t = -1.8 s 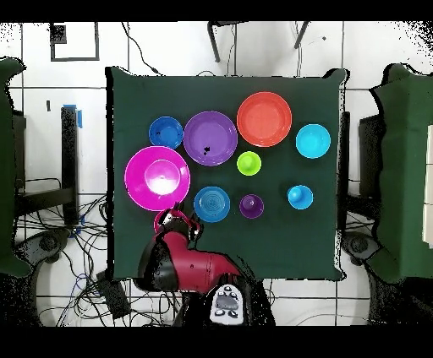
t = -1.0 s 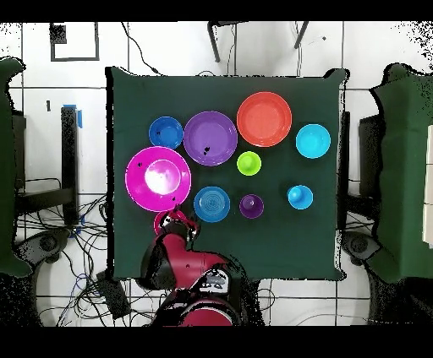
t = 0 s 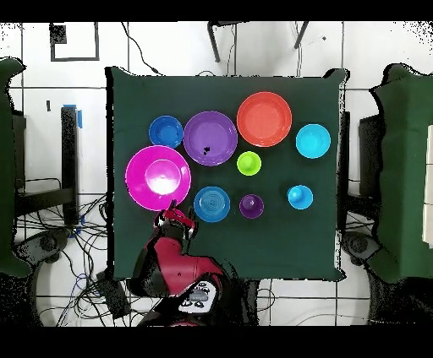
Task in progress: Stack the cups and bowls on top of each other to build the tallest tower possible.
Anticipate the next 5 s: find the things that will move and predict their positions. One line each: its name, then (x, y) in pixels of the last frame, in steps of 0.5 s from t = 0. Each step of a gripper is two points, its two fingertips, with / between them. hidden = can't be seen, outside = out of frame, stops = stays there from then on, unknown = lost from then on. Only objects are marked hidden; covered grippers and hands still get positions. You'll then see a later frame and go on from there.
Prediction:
gripper: (177, 201)/(190, 206) (178, 201)/(191, 206) (183, 204)/(195, 209) (186, 203)/(197, 209) (176, 206)/(188, 210) (172, 207)/(185, 212) (173, 208)/(186, 212) (177, 210)/(189, 214) (182, 213)/(194, 218) (183, 219)/(195, 224) (183, 227)/(195, 232)

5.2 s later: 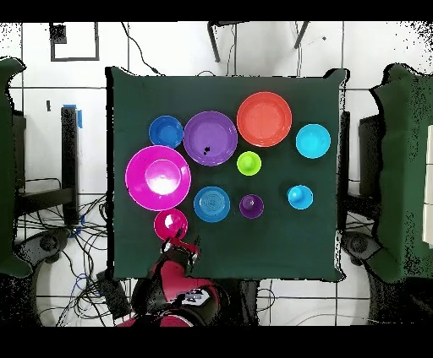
gripper: (183, 229)/(195, 234) (182, 230)/(194, 234) (182, 228)/(194, 233) (183, 229)/(195, 234) (185, 232)/(196, 237) (184, 234)/(195, 239) (182, 233)/(193, 238) (176, 228)/(187, 233) stops

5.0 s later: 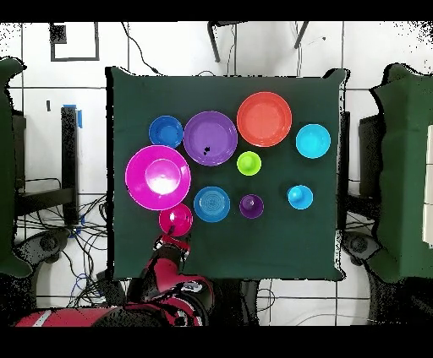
small pink bowl: (176, 220) (176, 220) (176, 221) (175, 228) (173, 230) (174, 230) (175, 229) (172, 228) (171, 228) (168, 224) (166, 222)

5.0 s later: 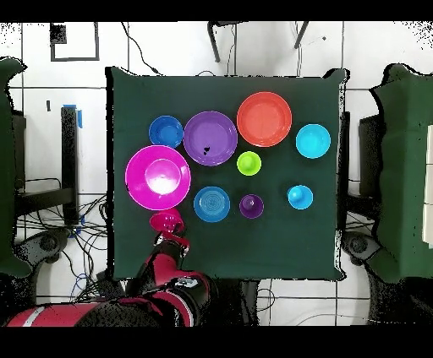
small pink bowl: (166, 222) (165, 217) (165, 220) (167, 227) (177, 225) (185, 227) (191, 225) (193, 222) (195, 216) (196, 208) (197, 208)
gripper: (180, 225)/(182, 226) (178, 222)/(178, 222) (175, 233)/(175, 233) (177, 238)/(177, 238) (187, 237)/(187, 237) (197, 239)/(197, 239) (201, 236)/(201, 236) (205, 229)/(205, 229) (207, 226)/(207, 226) (209, 218)/(209, 218) (209, 218)/(209, 218)

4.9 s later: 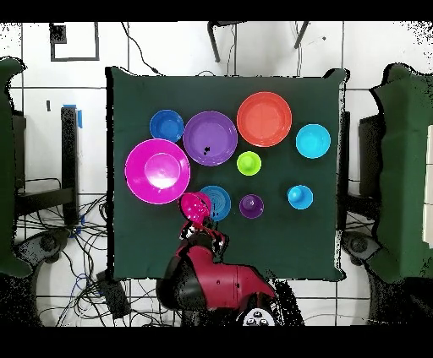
small pink bowl: (196, 207) (198, 211) (204, 207) (204, 205) (200, 204) (199, 204) (201, 203) (204, 201) (206, 202) (207, 201) (204, 198)
gripper: (209, 217)/(209, 217) (211, 220)/(211, 220) (218, 217)/(218, 217) (219, 213)/(219, 213) (213, 212)/(213, 212) (213, 213)/(213, 213) (215, 212)/(215, 212) (217, 209)/(217, 209) (220, 212)/(220, 212) (221, 210)/(221, 210) (219, 204)/(219, 204)

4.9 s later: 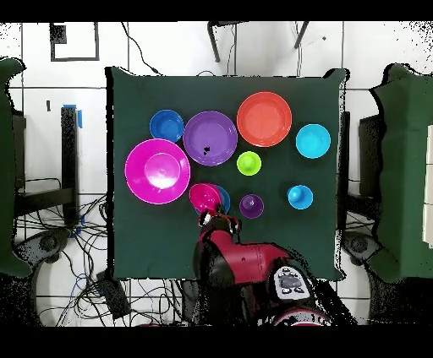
small pink bowl: (205, 198) (202, 199) (202, 200) (204, 200) (206, 203) (207, 206) (204, 205) (200, 208) (199, 213) (197, 216) (197, 216)
gripper: (220, 204)/(220, 204) (217, 207)/(217, 207) (217, 208)/(217, 208) (217, 206)/(217, 206) (222, 211)/(222, 211) (222, 214)/(222, 214) (218, 212)/(218, 212) (215, 214)/(215, 214) (215, 222)/(215, 222) (212, 224)/(212, 224) (211, 225)/(211, 225)

